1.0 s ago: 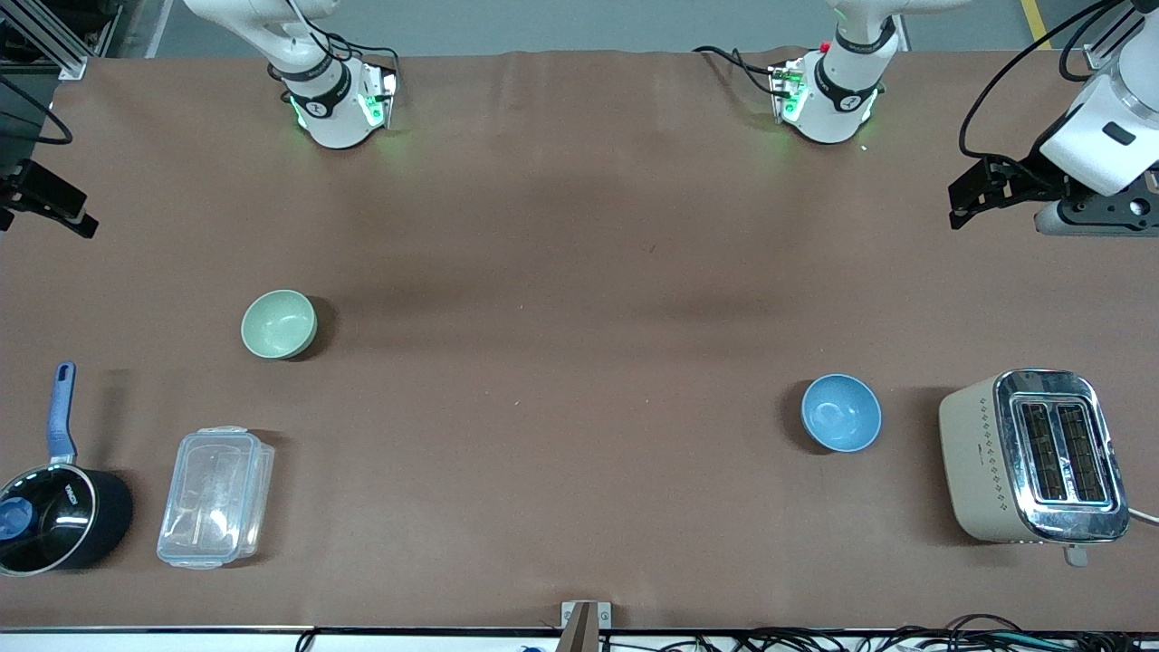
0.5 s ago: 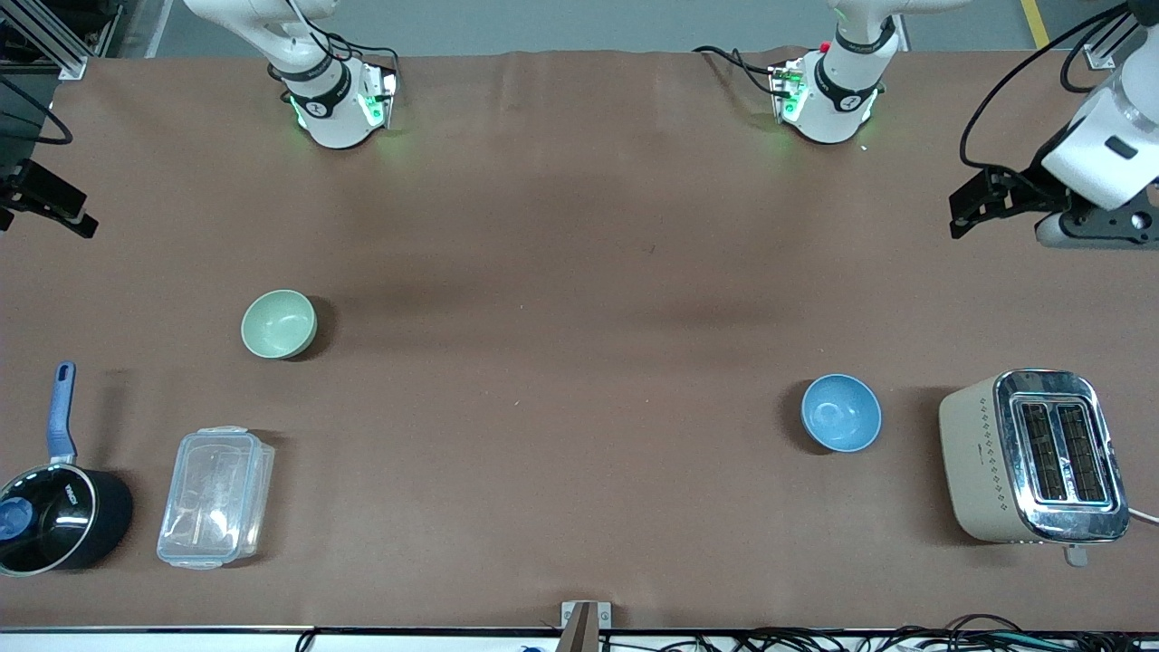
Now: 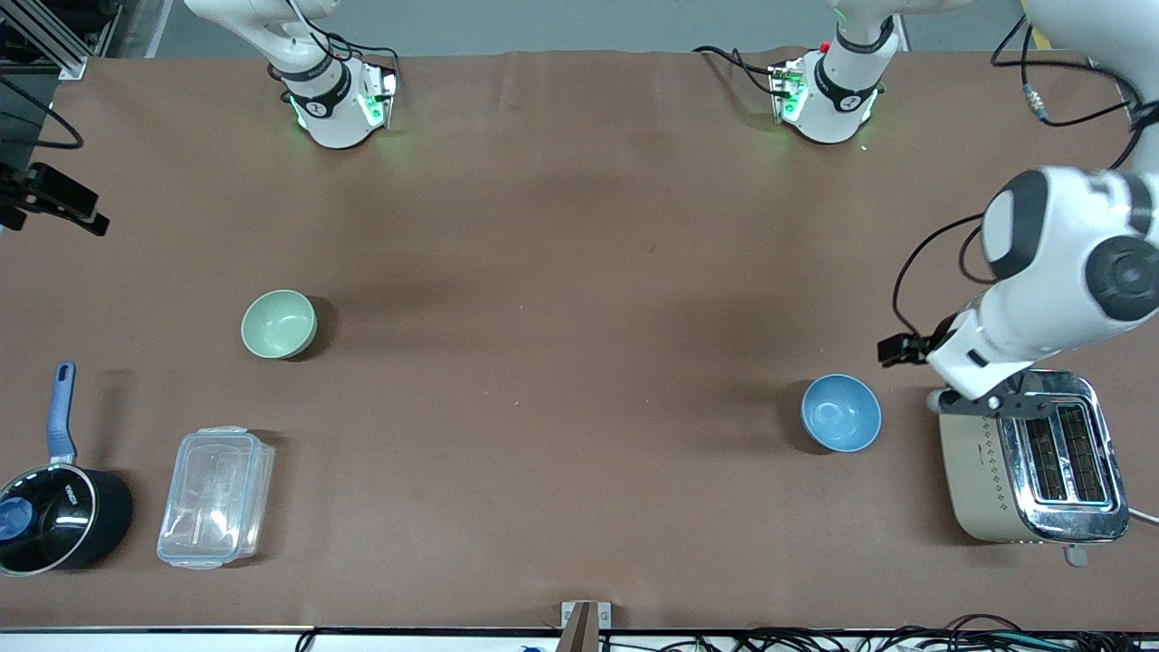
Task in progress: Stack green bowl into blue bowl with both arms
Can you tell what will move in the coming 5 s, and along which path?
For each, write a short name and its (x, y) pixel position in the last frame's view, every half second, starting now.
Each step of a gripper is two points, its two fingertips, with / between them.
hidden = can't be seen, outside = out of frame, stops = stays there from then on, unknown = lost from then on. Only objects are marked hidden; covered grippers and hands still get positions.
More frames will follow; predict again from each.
green bowl: (279, 324) (279, 324) (279, 324) (279, 324) (279, 324) (279, 330) (250, 333) (420, 342) (525, 330) (560, 326) (560, 327)
blue bowl: (840, 413) (840, 413) (829, 412) (799, 408) (662, 369) (559, 321) (556, 330) (556, 330) (556, 330) hidden hidden
robot's left gripper: (889, 360)/(951, 362) (852, 401)/(903, 404) (856, 410)/(884, 411) (847, 410)/(850, 410) (692, 361)/(695, 360) (589, 315)/(591, 315) (581, 342)/(604, 334) (711, 383)/(767, 363) (891, 330)/(965, 323) (951, 244)/(1028, 244) (950, 228)/(1027, 229)
robot's right gripper: (27, 225)/(103, 230) (134, 283)/(192, 286) (198, 319)/(248, 321) (221, 327)/(268, 329) (233, 327)/(268, 329) (246, 331)/(249, 331) (210, 328)/(213, 328) (385, 325)/(387, 327) (506, 311)/(509, 312) (531, 306)/(533, 308) (529, 309)/(531, 310)

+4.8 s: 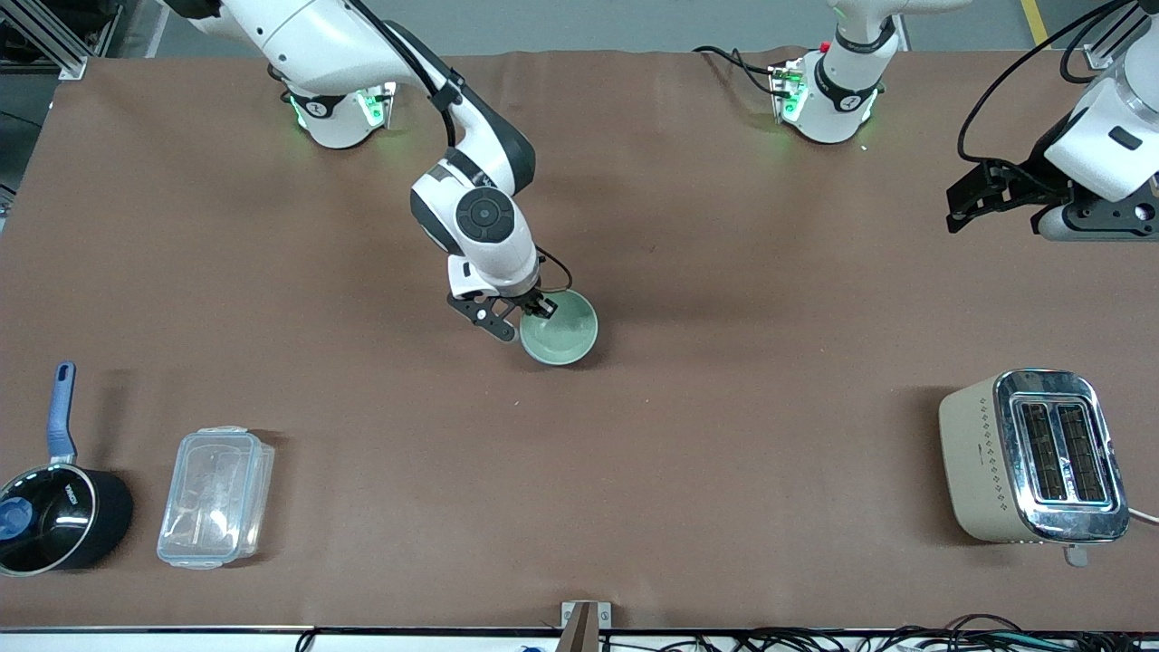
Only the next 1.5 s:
robot's left gripper: (953, 228)/(1029, 228) (948, 226)/(1025, 227) (952, 207)/(1030, 209) (952, 204)/(1031, 206)
robot's right gripper: (529, 308)/(531, 309) (530, 308)/(532, 310) (499, 298)/(528, 316) (310, 282)/(369, 307)

